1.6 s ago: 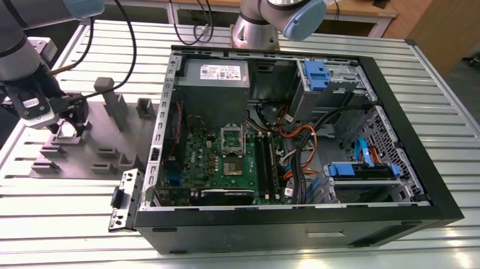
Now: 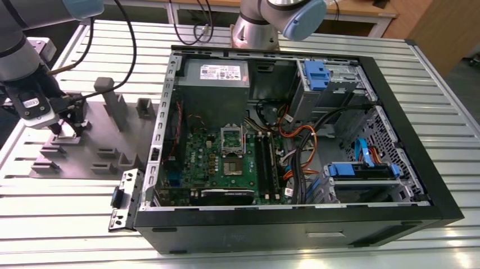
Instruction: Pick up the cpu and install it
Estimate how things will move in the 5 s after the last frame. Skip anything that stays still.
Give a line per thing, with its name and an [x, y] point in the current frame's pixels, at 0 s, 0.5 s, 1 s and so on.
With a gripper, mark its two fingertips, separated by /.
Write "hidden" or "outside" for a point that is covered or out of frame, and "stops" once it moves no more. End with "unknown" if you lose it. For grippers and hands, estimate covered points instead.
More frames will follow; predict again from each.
silver square cpu: [67, 132] [67, 131] [66, 130] [65, 128] [63, 127] [63, 126] [62, 125] stops
gripper: [84, 135]/[65, 136] [83, 135]/[65, 135] [82, 134]/[64, 134] [81, 133]/[63, 133] [80, 132]/[62, 132] [80, 131]/[62, 131] [79, 129]/[60, 130] stops

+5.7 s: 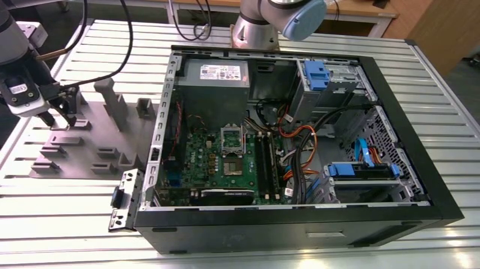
silver square cpu: [59, 123] [58, 121] [57, 120] [55, 118] [54, 117] [54, 116] [53, 116] [52, 115] [52, 114] stops
gripper: [77, 127]/[58, 128] [77, 127]/[58, 127] [75, 125]/[56, 125] [74, 123]/[54, 123] [72, 121]/[53, 122] [72, 120]/[52, 121] [71, 120]/[52, 120] [71, 120]/[51, 120] [71, 119]/[51, 119] stops

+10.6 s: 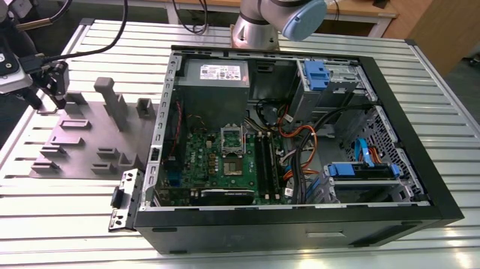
silver square cpu: [47, 106] [46, 104] [44, 103] [43, 101] [41, 99] [39, 98] [38, 96] [37, 95] stops
gripper: [66, 111]/[45, 112] [62, 107]/[41, 107] [60, 105]/[39, 105] [60, 105]/[38, 105] [60, 104]/[38, 105] [59, 103]/[37, 104] [58, 102]/[36, 103] [57, 101]/[35, 101] stops

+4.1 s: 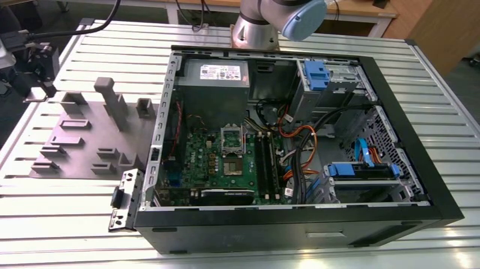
silver square cpu: [36, 94] [35, 94] [34, 93] [33, 92] [32, 91] [32, 90] [31, 89] [30, 88] [29, 86] stops
gripper: [56, 100]/[34, 100] [56, 99]/[34, 100] [55, 98]/[33, 99] [54, 97]/[31, 97] [53, 96]/[31, 96] [52, 95]/[30, 95] [52, 94]/[29, 94] [51, 93]/[28, 93] [50, 92]/[27, 92] stops

